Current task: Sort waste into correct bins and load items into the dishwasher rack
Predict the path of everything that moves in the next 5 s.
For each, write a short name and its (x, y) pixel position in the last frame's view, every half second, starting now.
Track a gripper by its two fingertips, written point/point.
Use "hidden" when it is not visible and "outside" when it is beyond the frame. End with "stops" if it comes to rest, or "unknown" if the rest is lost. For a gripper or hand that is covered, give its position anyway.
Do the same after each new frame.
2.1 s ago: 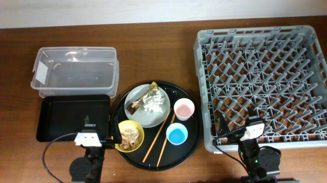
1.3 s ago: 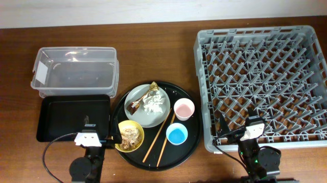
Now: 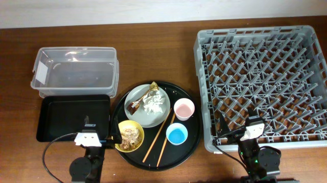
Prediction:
gold and brown wrapper: (143, 98) (143, 98) (143, 98) (143, 98) (143, 98) (143, 98) (141, 94) (96, 55) (89, 60) (88, 74) (87, 83)
long crumpled white tissue: (154, 102) (154, 102) (154, 102) (154, 102) (154, 102) (154, 102) (154, 101) (154, 101) (153, 101) (152, 101) (138, 92)
robot's left gripper: (89, 117)/(116, 117) (89, 117)/(116, 117) (90, 121)/(117, 122) (98, 119)/(124, 119) (102, 103)/(127, 102) (131, 95)/(145, 100) (137, 102)/(137, 102) (96, 68)/(97, 67) (103, 74)/(117, 69) (144, 102)/(153, 102) (134, 92)/(134, 92)
robot's right gripper: (221, 113)/(247, 108) (221, 113)/(247, 108) (225, 115)/(251, 111) (227, 117)/(254, 114) (225, 119)/(253, 117) stops

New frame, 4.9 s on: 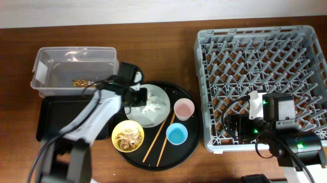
long crumpled white tissue: (151, 101) (104, 66) hidden (95, 83) hidden (95, 83) stops
crumpled white tissue: (150, 105) (150, 105) (150, 105) (150, 105) hidden (100, 68) stops
yellow bowl: (128, 136) (128, 136) (128, 136) (128, 136) (128, 136) (128, 136) (128, 136) (128, 136) (128, 137) (121, 130) (101, 107)
food scraps: (129, 139) (129, 139) (129, 139) (129, 139) (129, 139) (129, 139) (129, 139) (129, 139) (129, 140) (122, 133) (101, 111)
robot's left gripper: (143, 101)/(143, 101) (94, 72)/(99, 71) (108, 82)/(123, 78) (143, 103)/(157, 104) (136, 91)/(136, 91) (91, 71)/(104, 67) (129, 105)/(143, 105) (142, 134)/(152, 134) (144, 138)/(144, 138) (139, 128)/(139, 128) (112, 102)/(112, 102)

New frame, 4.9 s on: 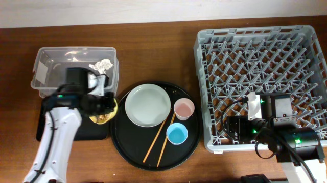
yellow bowl: (102, 108) (97, 104) (96, 104) (87, 103) (79, 102) (95, 103) (111, 103) (136, 95) (139, 96) (142, 98) (142, 99)
food scraps: (103, 111) (93, 108) (89, 117) (88, 120) (87, 123) (87, 123) (87, 123) (87, 120) stops
robot's left gripper: (115, 105)/(115, 105) (102, 100)/(102, 100) (95, 98)/(95, 98) (77, 96)/(77, 96) (77, 97)/(77, 97) (75, 93)/(75, 93) (97, 96)/(97, 96) (147, 93)/(147, 93) (156, 102)/(156, 102) (148, 109)/(155, 112) (163, 111)/(173, 115)

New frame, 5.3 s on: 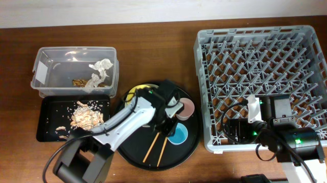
blue cup: (177, 134) (174, 109) (174, 86) (184, 85) (187, 90) (187, 90) (186, 90) (199, 93) (237, 91) (253, 100) (245, 102)
robot's left gripper: (167, 132)/(174, 135) (169, 133)/(169, 133) (167, 84)/(167, 84) (178, 87)/(178, 87) (183, 92)/(183, 92) (183, 92)/(183, 92) (182, 93)/(182, 92) (143, 96)/(147, 95) (121, 98)/(126, 97) (120, 99)/(126, 98) (132, 96)/(142, 96)
robot's right gripper: (226, 127)/(253, 126) (227, 126)/(254, 124) (210, 101)/(233, 99) (189, 102)/(197, 91) (190, 103)/(189, 90) (189, 100)/(189, 90) (188, 97)/(190, 90) (197, 103)/(205, 101) (249, 92)/(263, 95) (250, 100)/(262, 104) (245, 97)/(269, 104)

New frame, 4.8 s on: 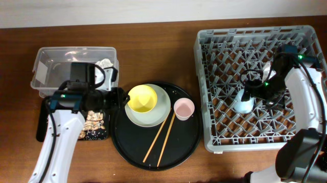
pink cup: (184, 109) (183, 110) (181, 111) (170, 88) (172, 86) (174, 87) (175, 90) (176, 91) (199, 86) (241, 74) (251, 73)
robot's left gripper: (121, 99)/(130, 98) (155, 95)/(165, 98) (175, 110)/(175, 110) (164, 88)/(164, 88) (169, 83)/(169, 83) (170, 87)/(170, 87) (174, 89)/(174, 89) (174, 89)/(174, 89) (153, 98)/(159, 97) (128, 95)/(136, 95) (128, 95)/(135, 95)
robot's right gripper: (242, 100)/(265, 107) (248, 93)/(275, 101) (247, 94)/(274, 101) (240, 92)/(265, 97) (191, 99)/(198, 89) (179, 98)/(180, 86) (179, 98)/(179, 86) (179, 97)/(179, 88) (192, 102)/(200, 97) (249, 79)/(264, 80) (247, 76)/(260, 77)

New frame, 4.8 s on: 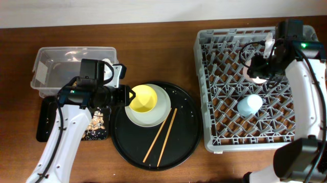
yellow bowl: (142, 99) (142, 99) (142, 99) (142, 99) (142, 99) (138, 102) (137, 104) (136, 106) stops
pink cup: (254, 72) (246, 75) (240, 77) (240, 77) (240, 77) (240, 77) (240, 77) (240, 77) (240, 77) (240, 77) hidden
wooden chopstick: (167, 137) (167, 137) (167, 137) (167, 137) (167, 137) (171, 136) (174, 135) (178, 133) (194, 120) (213, 101) (213, 101)
grey plate: (148, 105) (148, 105) (148, 105) (148, 105) (148, 105) (145, 108) (144, 110) (143, 111) stops
robot's left gripper: (128, 95)/(135, 95) (128, 96)/(135, 96) (110, 110)/(121, 108) (91, 113)/(107, 106) stops
robot's right gripper: (250, 73)/(264, 75) (237, 72)/(261, 76) (224, 81)/(249, 83) (170, 118)/(192, 114) (164, 139)/(183, 135) (170, 137)/(183, 136) (171, 138)/(183, 138) (177, 139)/(177, 139) (188, 115)/(189, 115) (214, 104)/(216, 103) (206, 100)/(219, 98)

